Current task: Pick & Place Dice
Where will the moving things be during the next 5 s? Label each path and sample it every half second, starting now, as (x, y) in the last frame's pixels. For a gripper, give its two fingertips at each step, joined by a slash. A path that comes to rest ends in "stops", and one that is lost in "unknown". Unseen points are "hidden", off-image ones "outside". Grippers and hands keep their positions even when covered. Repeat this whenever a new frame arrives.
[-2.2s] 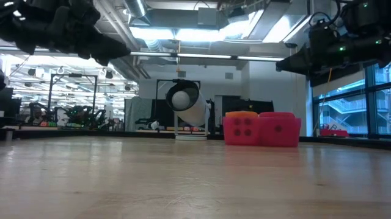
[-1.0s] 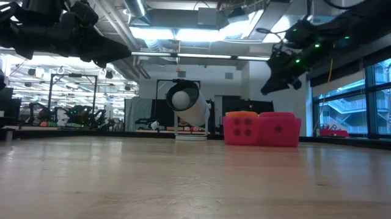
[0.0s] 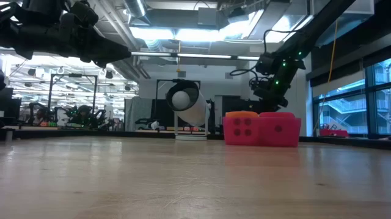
robot's left gripper: (131, 55)/(128, 52) (131, 55)/(128, 51) (131, 55)/(128, 52) (131, 55)/(128, 51) (131, 55)/(128, 52) (131, 55)/(128, 52) (131, 55)/(128, 52) (131, 56)/(128, 51) (131, 62)/(128, 56) (134, 40)/(129, 30) (142, 41)/(139, 32)
robot's right gripper: (260, 121)/(261, 121) (262, 132)/(263, 132) (262, 133)/(263, 133) (259, 131)/(262, 131) (249, 120)/(252, 120) (240, 104)/(243, 106) (241, 63)/(243, 66) outside/(282, 2) outside outside/(346, 9) (374, 15)/(351, 37)

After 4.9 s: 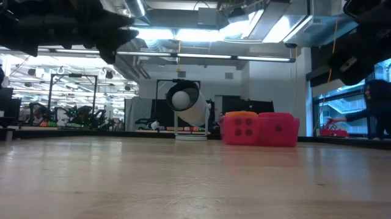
robot's left gripper: (140, 34)/(136, 24) (149, 49)/(148, 40) (179, 46)/(179, 36) (216, 1)/outside outside outside outside outside outside stops
robot's right gripper: (356, 21)/(339, 40) outside outside outside outside outside outside outside outside outside outside

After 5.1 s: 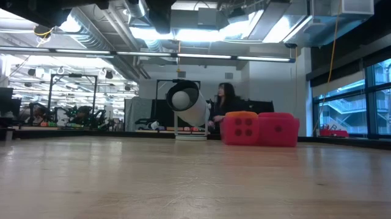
robot's left gripper: outside outside (221, 21)/(223, 1) outside outside outside outside outside outside outside outside
robot's right gripper: outside (358, 25)/(350, 25) outside outside outside outside outside outside outside outside outside

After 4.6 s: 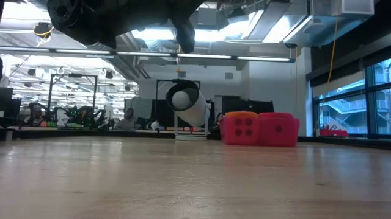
small red die: hidden hidden (200, 4) (188, 33) (198, 58) hidden hidden hidden hidden hidden hidden
robot's left gripper: outside outside (202, 3)/(201, 1) (189, 33)/(188, 31) (198, 56)/(198, 55) (202, 57)/(202, 57) (212, 40)/(212, 40) (212, 28)/(212, 28) (210, 28)/(210, 29) (207, 31)/(207, 32) (207, 32)/(207, 33)
robot's right gripper: outside outside outside (294, 18)/(291, 26) (304, 11)/(297, 26) (299, 7)/(295, 27) (276, 16)/(273, 39) (248, 25)/(243, 50) (211, 8)/(205, 34) (208, 8)/(202, 32) (207, 10)/(203, 28)

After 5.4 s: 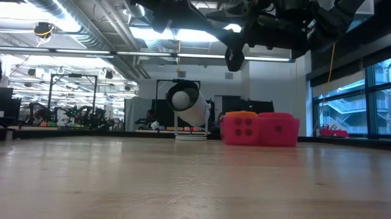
small red die: hidden hidden hidden hidden (251, 17) (271, 53) (269, 71) (259, 85) (251, 101) hidden hidden
robot's left gripper: (207, 31)/(207, 32) (207, 30)/(207, 31) (209, 23)/(209, 27) outside/(201, 1) outside (143, 19)/(136, 5) (138, 30)/(131, 19) (140, 32)/(135, 25) (144, 44)/(143, 40) (148, 46)/(149, 43) (149, 51)/(148, 47)
robot's right gripper: (206, 13)/(203, 25) (206, 16)/(204, 22) (206, 14)/(205, 19) (211, 2)/(209, 8) (250, 13)/(250, 16) (272, 55)/(272, 57) (268, 67)/(269, 69) (255, 88)/(256, 89) (251, 103)/(252, 104) (255, 114)/(256, 114) (254, 126)/(255, 126)

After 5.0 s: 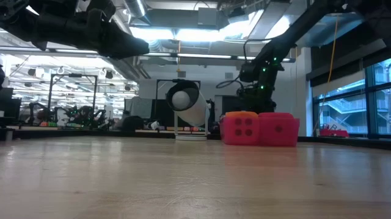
robot's left gripper: (149, 51)/(148, 47) (149, 52)/(148, 48) (149, 52)/(148, 48) (148, 52)/(148, 49) (148, 52)/(148, 49) (148, 53)/(148, 49) (139, 27)/(138, 20) outside outside (94, 6)/(94, 6) (100, 17)/(100, 17)
robot's right gripper: (254, 126)/(255, 126) (256, 136)/(257, 135) (256, 136)/(258, 136) (256, 136)/(258, 136) (255, 135)/(258, 134) (254, 125)/(258, 126) (249, 97)/(251, 99) (249, 47)/(249, 48) (277, 9)/(277, 9) (312, 2)/(312, 2) outside

